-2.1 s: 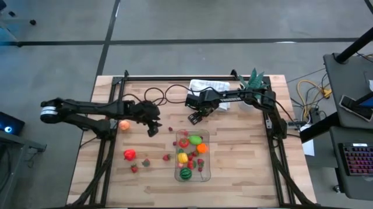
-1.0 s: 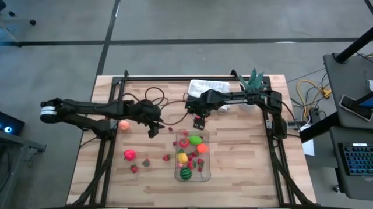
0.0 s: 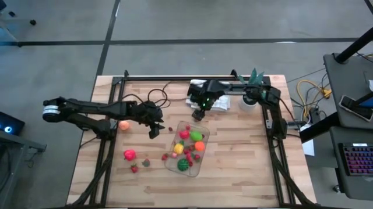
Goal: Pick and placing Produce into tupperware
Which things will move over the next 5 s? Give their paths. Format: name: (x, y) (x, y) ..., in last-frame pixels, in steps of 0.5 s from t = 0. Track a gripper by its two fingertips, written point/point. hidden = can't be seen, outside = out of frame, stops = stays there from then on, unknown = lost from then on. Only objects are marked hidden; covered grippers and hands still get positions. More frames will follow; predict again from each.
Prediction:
red strawberry: hidden (198, 117) (197, 117) (197, 118) (197, 118) (197, 118) (193, 115) (190, 120) (186, 130) (183, 137) hidden
robot's left gripper: (163, 122)/(165, 127) (163, 122)/(164, 127) (163, 122)/(164, 127) (163, 122)/(164, 127) (163, 122)/(164, 127) (163, 122)/(164, 127) (163, 122)/(164, 127) (163, 122)/(163, 127) (163, 130)/(163, 135) (165, 145)/(165, 150) (173, 166)/(173, 171)
robot's right gripper: (200, 117)/(205, 110) (199, 125)/(201, 117) (200, 118)/(207, 114) (196, 117)/(204, 115) (195, 119)/(203, 117) (195, 119)/(201, 117) (195, 118)/(200, 117) (184, 122)/(187, 120) (185, 149)/(189, 143) (182, 147)/(188, 140) (185, 156)/(190, 148)

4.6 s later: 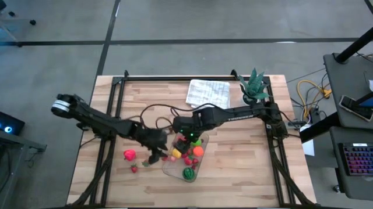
clear plastic container: (186, 153) (192, 157) stops
robot's left gripper: (168, 150)/(167, 156) (172, 166)/(172, 171) (139, 132)/(141, 138) (124, 120)/(127, 126) (120, 127)/(121, 133) (138, 112)/(138, 117) (140, 103)/(141, 113) (130, 112)/(132, 122) (124, 116)/(128, 126) (122, 119)/(126, 128) (119, 121)/(123, 131)
robot's right gripper: (182, 149)/(187, 142) (189, 156)/(194, 148) (194, 149)/(200, 141) (193, 140)/(199, 132) (193, 140)/(199, 131) (195, 141)/(201, 132) (196, 142)/(202, 134) stops

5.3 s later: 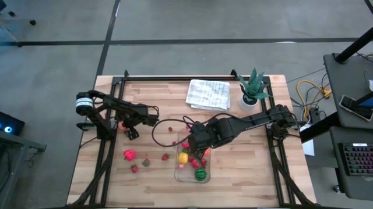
pale pink peach: (124, 125) (126, 124) (161, 122) (179, 138) (192, 154) stops
robot's left gripper: (121, 121)/(125, 131) (123, 122)/(126, 129) (160, 121)/(163, 129) (186, 137)/(187, 146) (190, 138)/(192, 150) (180, 110)/(181, 121) (182, 112)/(182, 119) (187, 118)/(184, 125) (189, 122)/(186, 129) (188, 125)/(184, 131) (192, 123)/(188, 129)
robot's right gripper: (197, 144)/(203, 135) (197, 144)/(203, 135) (201, 132)/(209, 124) (217, 120)/(226, 114) (218, 128)/(227, 121) (218, 126)/(227, 120) (218, 125)/(227, 121) stops

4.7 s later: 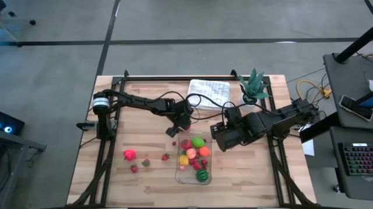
small red berry: (189, 128) hidden hidden hidden hidden (192, 123) (189, 122) stops
robot's left gripper: (189, 125)/(184, 131) (191, 124)/(187, 130) (191, 121)/(187, 127) (190, 123)/(187, 127) (189, 123)/(188, 126) (190, 119)/(189, 122) (188, 114)/(187, 116) (188, 113)/(187, 117) (191, 114)/(189, 121) stops

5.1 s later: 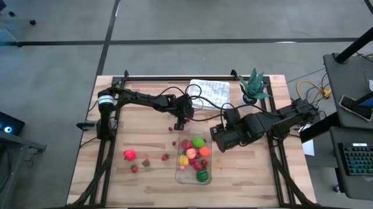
small red berry: (188, 120) (188, 119) hidden hidden (189, 145) stops
dark red grape: (170, 129) (170, 129) (170, 129) hidden hidden hidden (170, 129) hidden hidden hidden (179, 135)
robot's left gripper: (190, 116)/(189, 120) (189, 116)/(189, 119) (190, 110)/(190, 113) (185, 136)/(184, 140) (188, 137)/(189, 146) (167, 129)/(165, 138) (169, 123)/(169, 132) (171, 127)/(170, 134) (172, 128)/(171, 131) (172, 124)/(171, 125) (181, 142)/(180, 144)

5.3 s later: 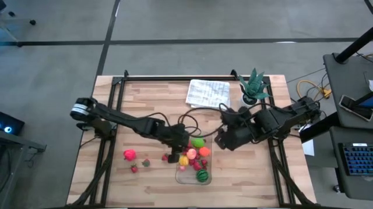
clear plastic container: (194, 158) (194, 158) (194, 158) (194, 158) (192, 157) (187, 153) stops
pale pink peach: (191, 153) (191, 153) (191, 153) (191, 153) (189, 153) (184, 151) stops
small red berry: (189, 146) (189, 146) (189, 146) hidden (186, 146) (181, 145) stops
dark red grape: hidden hidden (174, 143) (174, 143) hidden hidden (164, 143) stops
robot's left gripper: (188, 147)/(188, 150) (194, 144)/(194, 146) (193, 142)/(193, 145) (197, 143)/(197, 147) (186, 138)/(188, 147) (174, 134)/(174, 143) (161, 129)/(162, 138) (160, 137)/(159, 146) (162, 136)/(161, 146) (164, 137)/(162, 146) (165, 139)/(164, 148)
robot's right gripper: (219, 129)/(226, 121) (201, 161)/(199, 150) (227, 132)/(223, 125) (236, 136)/(232, 129) (239, 141)/(236, 134) (239, 135)/(237, 128) (242, 133)/(239, 125) (240, 132)/(239, 125) (240, 132)/(238, 125) (238, 132)/(235, 124) (238, 132)/(235, 125)

